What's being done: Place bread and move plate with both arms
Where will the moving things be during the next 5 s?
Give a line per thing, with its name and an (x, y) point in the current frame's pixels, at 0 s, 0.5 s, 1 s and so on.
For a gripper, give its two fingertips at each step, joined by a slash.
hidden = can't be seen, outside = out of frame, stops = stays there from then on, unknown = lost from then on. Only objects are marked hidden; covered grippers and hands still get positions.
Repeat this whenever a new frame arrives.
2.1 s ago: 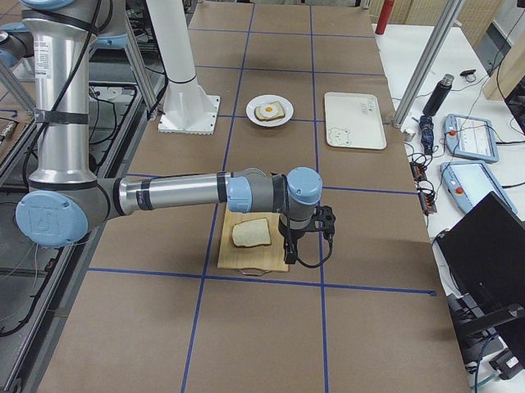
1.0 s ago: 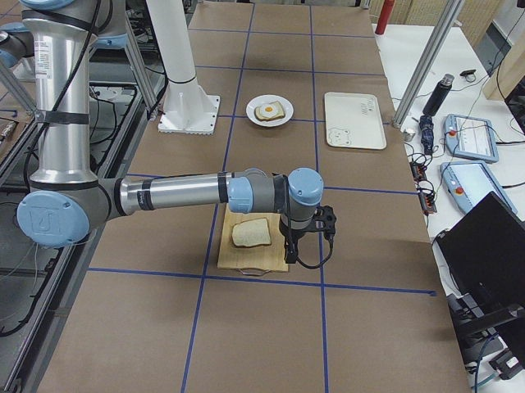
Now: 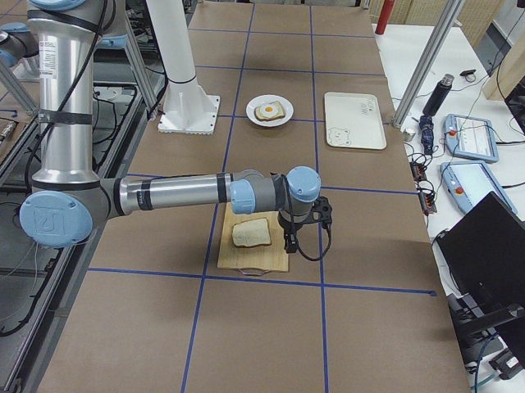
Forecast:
robot's right gripper: (282, 222)/(286, 248) (271, 223)/(276, 248) (264, 226)/(269, 249) (267, 234)/(270, 254) (267, 237)/(269, 252) (266, 236)/(268, 251) (266, 238)/(268, 249) (266, 239)/(267, 249) (265, 240)/(266, 249) (264, 241)/(265, 249) (265, 242)/(265, 244)

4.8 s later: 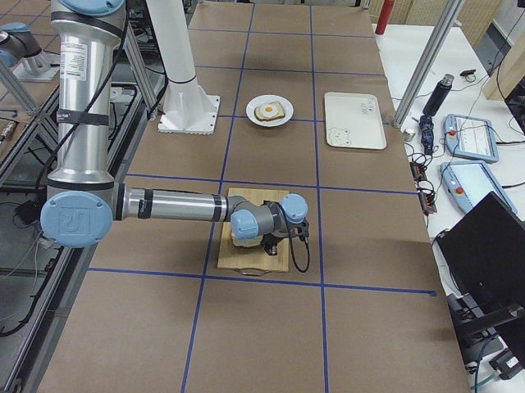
plain bread slice: (251, 233) hidden hidden hidden hidden hidden (269, 106) (268, 107) (268, 108) hidden hidden
robot's right gripper: (264, 244)/(264, 246) (267, 231)/(268, 232) (280, 199)/(281, 200) (298, 149)/(298, 150) (290, 114)/(290, 114) (279, 104)/(279, 104) (276, 105)/(276, 105) (278, 106)/(278, 106) (279, 106)/(279, 107) (281, 101)/(281, 114) (293, 104)/(293, 122)

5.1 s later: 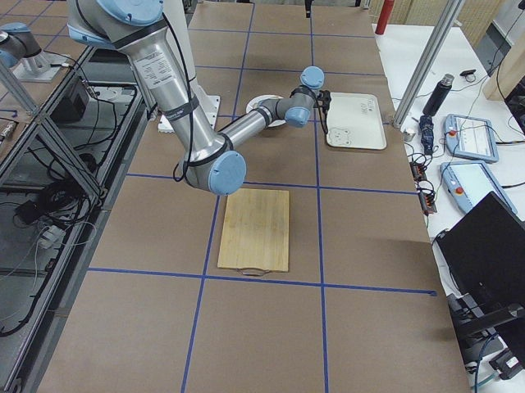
robot's left gripper: (309, 12)/(309, 18) (298, 44)/(301, 49) (281, 70)/(285, 72) (280, 83)/(286, 80) (274, 91)/(279, 89) (269, 95)/(274, 93) (266, 97)/(270, 96) (263, 100)/(266, 99) stops
robot's right gripper: (298, 107)/(297, 125) (317, 128)/(317, 148) (317, 170)/(321, 192) (313, 185)/(317, 207) stops

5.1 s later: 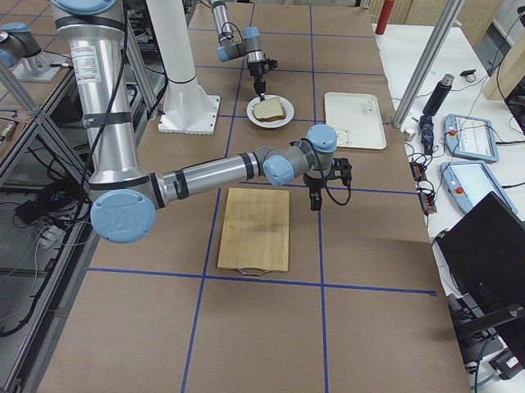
plain bread slice: (268, 109) (268, 110) (276, 105) (291, 99) (321, 93) (332, 99) (343, 106) (353, 111) stops
white round plate: (270, 111) (270, 111) (277, 106) (292, 100) (321, 93) (332, 100) (343, 106) (353, 112) stops
toast with fried egg: (270, 112) (270, 113) (277, 108) (292, 101) (321, 95) (332, 102) (343, 108) (353, 114) stops
robot's left gripper: (263, 102)/(265, 102) (263, 101)/(264, 101) (264, 96)/(264, 96) (279, 88)/(279, 88) (309, 86)/(310, 85) (333, 95)/(334, 94) (337, 102)/(338, 101) (335, 106)/(336, 105) (328, 107)/(336, 102) (313, 91)/(324, 82) (310, 73)/(316, 67)

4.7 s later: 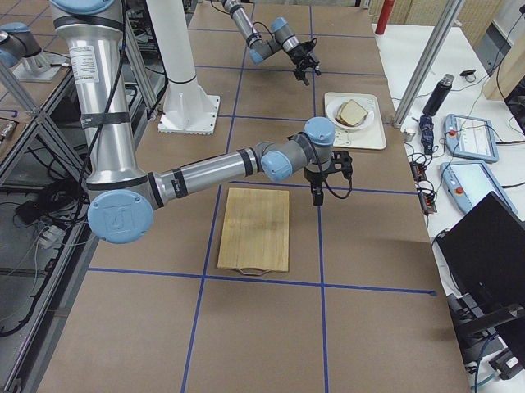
robot's left gripper: (310, 85)/(321, 76) (315, 65)/(319, 61) (327, 36)/(326, 42) (327, 7)/(324, 16) (315, 1)/(312, 7) (302, 3)/(299, 9) stops
robot's right gripper: (313, 182)/(317, 204) (319, 182)/(323, 203) (322, 185)/(326, 206) (319, 196)/(325, 218) (315, 204)/(320, 226) (314, 205)/(319, 227) (313, 202)/(317, 225) (310, 205)/(316, 228) (310, 209)/(316, 232) stops

